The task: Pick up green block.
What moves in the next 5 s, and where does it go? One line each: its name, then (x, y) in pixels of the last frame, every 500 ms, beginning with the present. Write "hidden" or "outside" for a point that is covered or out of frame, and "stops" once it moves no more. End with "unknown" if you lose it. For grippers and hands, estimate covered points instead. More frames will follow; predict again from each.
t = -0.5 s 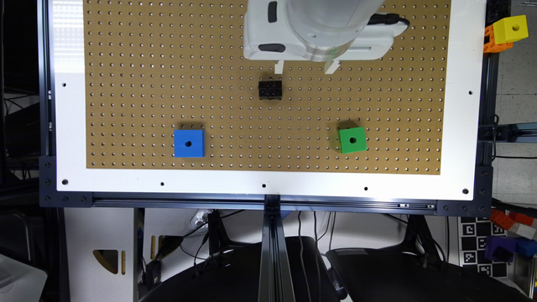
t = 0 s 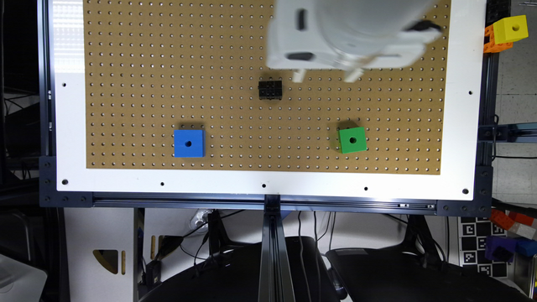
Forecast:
gripper: (304, 67) (335, 83) (357, 125) (353, 125) (361, 132) (361, 138) (355, 139) (352, 139) (352, 141) (351, 144) (356, 144)

